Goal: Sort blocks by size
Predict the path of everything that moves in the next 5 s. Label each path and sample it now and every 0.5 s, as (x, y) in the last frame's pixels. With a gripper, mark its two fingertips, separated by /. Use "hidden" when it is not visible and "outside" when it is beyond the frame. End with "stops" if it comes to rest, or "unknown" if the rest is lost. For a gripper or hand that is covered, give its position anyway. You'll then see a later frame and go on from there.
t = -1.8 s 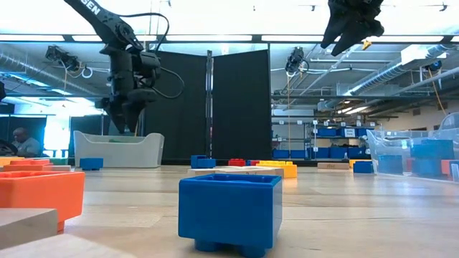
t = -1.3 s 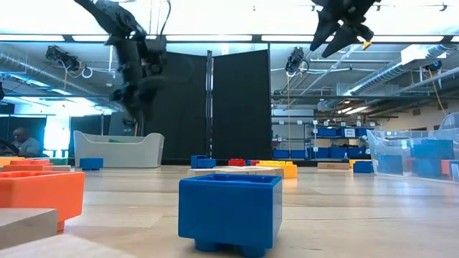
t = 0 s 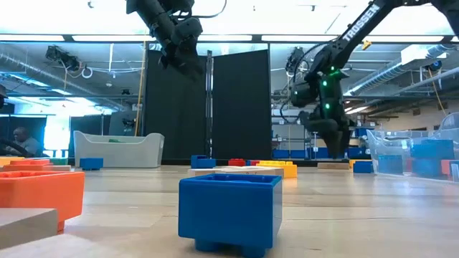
wooden block: (333, 166) (333, 166) (334, 160) (338, 132) (337, 96) (336, 60) (329, 18) (327, 7) (323, 9) (317, 14) (239, 15)
robot's left gripper: (196, 80)/(202, 74) (194, 81)/(201, 76) (194, 81)/(201, 76) (192, 81)/(199, 74) (189, 71)/(196, 60) (179, 52)/(181, 36) (255, 1)/outside outside (306, 4)/outside (308, 8)/(313, 1) (284, 4)/outside
robot's right gripper: (335, 160)/(342, 158) (334, 172)/(340, 170) (336, 170)/(340, 170) (333, 130)/(337, 130) (340, 79)/(343, 82) (344, 67)/(345, 70) (329, 24)/(330, 30) (322, 7)/(324, 14) (320, 8)/(322, 14) (319, 17)/(321, 23) (345, 40)/(348, 45)

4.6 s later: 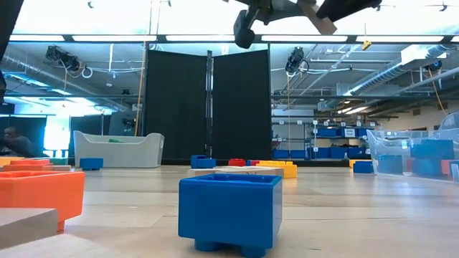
wooden block: (316, 15) (219, 15) (101, 10) hidden hidden hidden hidden hidden hidden hidden hidden
robot's left gripper: (308, 9)/(312, 2) (267, 2)/outside (124, 9)/(126, 3) outside outside outside outside outside outside (15, 20)/outside (74, 6)/outside
robot's right gripper: (320, 18)/(323, 24) (353, 44)/(356, 47) (356, 41)/(359, 44) (355, 40)/(358, 44) (348, 32)/(350, 39) (354, 31)/(356, 39) (380, 31)/(383, 47) (436, 13)/(443, 36) outside outside outside

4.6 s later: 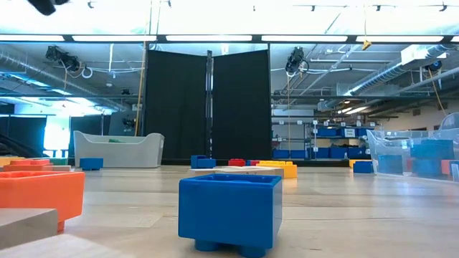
robot's left gripper: (43, 12)/outside (75, 6)/outside (80, 3)/outside (108, 18)/(98, 1) (118, 12)/outside (122, 5)/outside (123, 3)/outside outside outside (161, 10)/outside (185, 71)/(192, 51)
robot's right gripper: outside outside outside outside outside outside outside outside outside (432, 81)/(458, 97) (418, 73)/(437, 91)

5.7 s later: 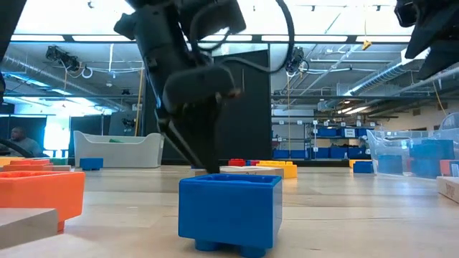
wooden block: (214, 175) (218, 176) (214, 151) (156, 80) (110, 24) hidden hidden hidden hidden hidden hidden
robot's left gripper: (205, 172)/(215, 173) (202, 183)/(208, 188) (195, 157)/(198, 159) (178, 79)/(177, 78) (75, 22)/(71, 16) outside outside outside (102, 41)/(95, 22) (228, 61)/(228, 48) (205, 72)/(207, 64)
robot's right gripper: (409, 59)/(419, 79) (401, 51)/(408, 72) (389, 54)/(395, 73) (377, 54)/(382, 73) (375, 52)/(380, 71) (352, 32)/(359, 56) (351, 26)/(358, 52) (341, 33)/(348, 55) (330, 41)/(336, 62) (310, 59)/(318, 69) (341, 120)/(351, 121)

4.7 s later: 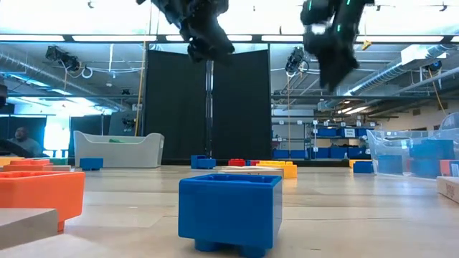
yellow toy brick: (360, 163) (360, 163) (360, 163) (361, 163) (359, 163) (358, 163) (358, 163) (356, 164) (311, 118) (288, 25) (281, 13)
robot's left gripper: (231, 64)/(232, 53) (195, 74)/(196, 66) (182, 72)/(185, 67) (174, 66)/(177, 60) (172, 67)/(175, 62) (173, 64)/(177, 59) (173, 63)/(177, 58) (174, 62)/(178, 57) (184, 51)/(189, 44) (221, 20)/(227, 9) (263, 19)/(269, 5)
robot's right gripper: (322, 89)/(330, 93) (347, 128)/(356, 128) (348, 143)/(350, 142) (363, 160)/(364, 158) (366, 164)/(367, 163) (358, 153)/(361, 153) (360, 163)/(361, 161) (367, 169)/(368, 168) (312, 123)/(315, 125) (285, 31)/(285, 38) (280, 17)/(278, 26)

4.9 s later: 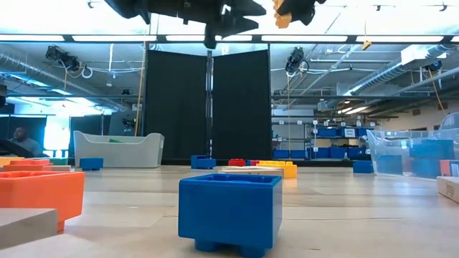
yellow toy brick: (282, 12) (279, 15) (273, 12) (269, 10) (266, 9) (267, 10) (264, 6) stops
robot's left gripper: (257, 24)/(265, 12) (266, 8)/outside (265, 8)/outside (263, 13)/outside (264, 14)/outside (264, 10)/outside (264, 8)/outside (265, 5)/outside (264, 5)/outside (268, 2)/outside outside
robot's right gripper: (279, 14)/(277, 23) (276, 18)/(274, 27) (267, 11)/(266, 20) (267, 12)/(266, 22) (262, 13)/(263, 22) (264, 8)/(263, 18) (260, 2)/(259, 12) outside/(259, 8) (260, 1)/(259, 12) outside/(258, 6) outside/(259, 9)

